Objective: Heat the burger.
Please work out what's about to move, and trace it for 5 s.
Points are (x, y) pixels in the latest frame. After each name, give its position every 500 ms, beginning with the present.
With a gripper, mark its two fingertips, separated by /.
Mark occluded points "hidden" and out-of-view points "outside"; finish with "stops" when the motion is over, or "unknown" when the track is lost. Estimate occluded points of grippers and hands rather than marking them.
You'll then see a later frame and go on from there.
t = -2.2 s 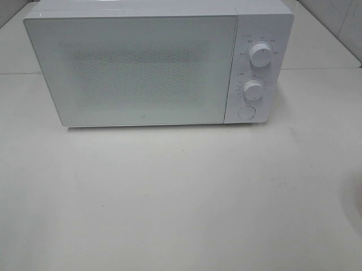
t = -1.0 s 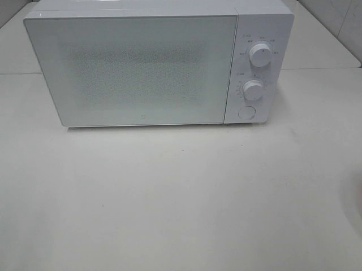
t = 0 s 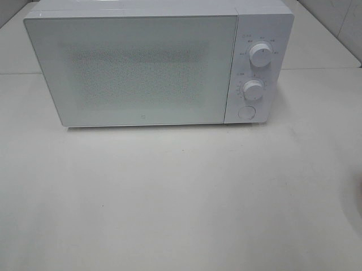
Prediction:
black robot gripper: outside outside (322, 68)/(325, 58) (309, 72)/(312, 63) (284, 90)/(287, 81) (259, 113)/(262, 105) (252, 126)/(255, 119) (264, 118)/(265, 111) (272, 114)/(272, 108) (269, 127)/(269, 121) (267, 119)/(267, 114)

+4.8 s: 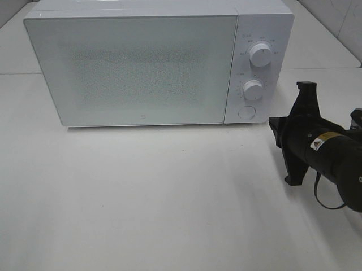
white microwave door: (137, 72) (137, 72) (137, 72) (137, 72) (136, 74) (135, 81) (111, 109) (87, 125) (82, 128) stops
black robot gripper: (270, 124)/(270, 119) (262, 112)/(262, 107) (248, 119)/(248, 114) (245, 117)/(245, 113) (244, 116)/(244, 111) (243, 115)/(243, 111) (243, 115)/(243, 110) (240, 111)/(240, 106) (248, 116)/(247, 111) (264, 125)/(264, 120) (285, 135)/(286, 129)

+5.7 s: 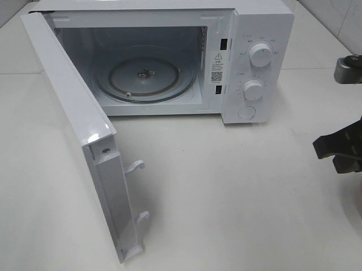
black robot gripper: (315, 149)/(316, 142) (336, 150)/(337, 144) (346, 152)/(346, 146) (354, 160)/(354, 154) (335, 181)/(338, 171) (331, 187)/(334, 177) (329, 194)/(332, 184) (332, 196)/(334, 185) (334, 196)/(335, 186) outside outside

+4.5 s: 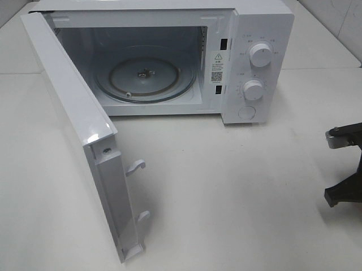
pink plate: hidden hidden hidden hidden hidden (346, 138) (331, 141) (313, 144) (286, 146) (257, 145) (233, 138)
burger with lettuce: hidden hidden hidden hidden hidden (361, 115) (345, 118) (326, 121) (290, 121) (249, 116) (220, 107)
black robot gripper: outside outside outside outside outside (352, 167)/(354, 157) (342, 169)/(344, 159) (330, 172)/(332, 161) (309, 171)/(311, 158) (283, 168)/(285, 154) (263, 160)/(265, 146)

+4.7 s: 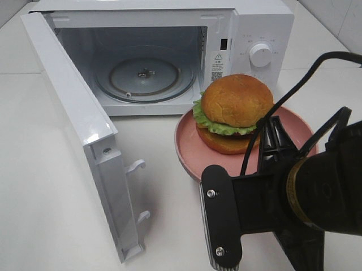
pink plate: (246, 145) (224, 133) (201, 121) (196, 122) (196, 125) (193, 126) (177, 117) (163, 109) (152, 98) (145, 85) (143, 78)
burger with lettuce: (234, 114) (211, 102) (187, 90) (182, 91) (182, 95) (179, 97) (166, 91) (154, 84) (146, 74) (139, 62) (138, 56)
black robot gripper: (273, 167)/(275, 154) (256, 155)/(258, 142) (240, 142)/(242, 130) (239, 142)/(241, 130) (241, 144)/(244, 133) (239, 144)/(242, 132) (217, 131)/(220, 120) (198, 118)/(199, 108) (182, 106)/(183, 97) (168, 94)/(170, 86) (160, 88)/(161, 80)

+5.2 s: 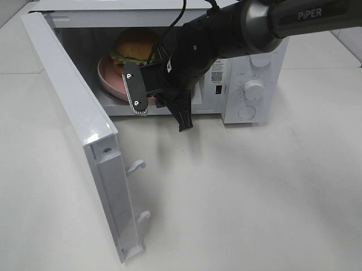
black robot gripper: (158, 87)/(159, 79) (157, 88)/(158, 80) (162, 92)/(163, 78) (166, 95)/(167, 77) (170, 99)/(172, 75) (191, 105)/(194, 84) (219, 112)/(224, 91) (280, 124)/(284, 98) (326, 124)/(324, 116) outside outside

